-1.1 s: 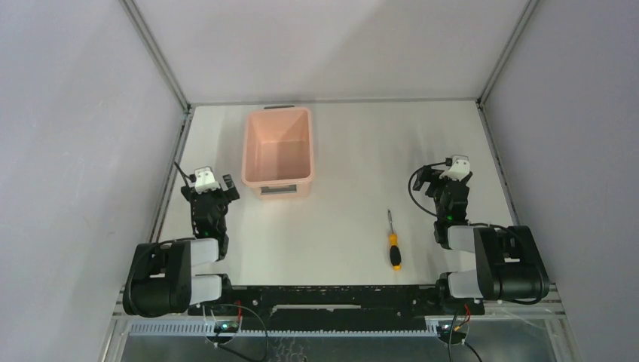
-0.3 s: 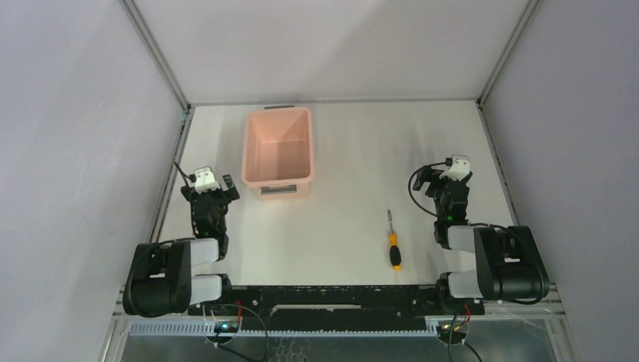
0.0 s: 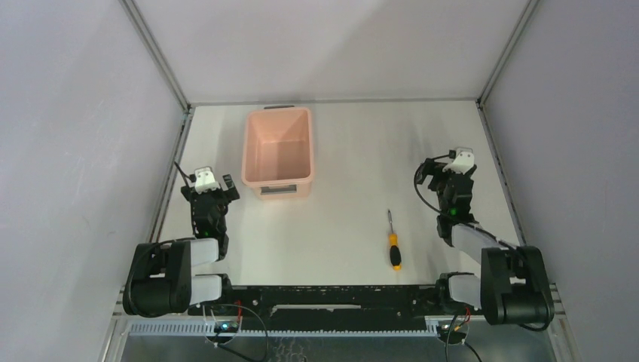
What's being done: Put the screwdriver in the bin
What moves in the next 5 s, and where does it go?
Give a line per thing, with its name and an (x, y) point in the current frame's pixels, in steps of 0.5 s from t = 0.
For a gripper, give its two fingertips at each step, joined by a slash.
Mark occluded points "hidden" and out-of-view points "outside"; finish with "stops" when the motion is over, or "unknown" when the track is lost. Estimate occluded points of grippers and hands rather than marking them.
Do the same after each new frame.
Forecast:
yellow and black screwdriver: (393, 241) (393, 241) (393, 241) (393, 241) (393, 241) (393, 241) (393, 243) (392, 222) (379, 182) (334, 135) (303, 128)
right gripper: (418, 183)/(431, 189) (422, 148)/(438, 156) (413, 157)/(431, 164) (396, 198)/(414, 202) (388, 225)/(406, 229) (388, 237)/(399, 238) (389, 239)/(397, 240) (386, 218)/(394, 220) (372, 178)/(380, 181) (328, 131)/(336, 135) (297, 124)/(305, 128)

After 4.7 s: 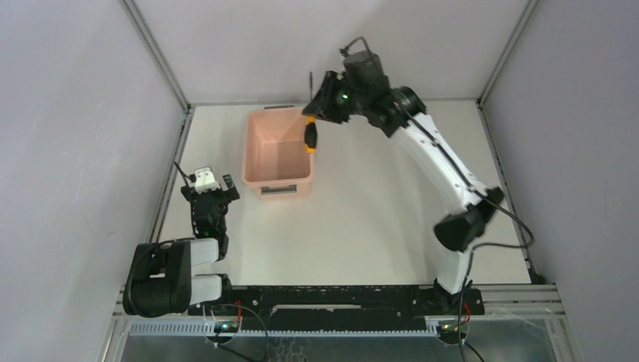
yellow and black screwdriver: (310, 115) (297, 137) (284, 159) (277, 165) stops
right gripper: (305, 111)/(313, 115) (292, 134)/(300, 136) (279, 157)/(287, 158) (274, 161)/(285, 162) (271, 158)/(286, 159) (298, 117)/(316, 120) (373, 128)/(390, 133) (406, 164)/(421, 170) (420, 195)/(433, 201) stops

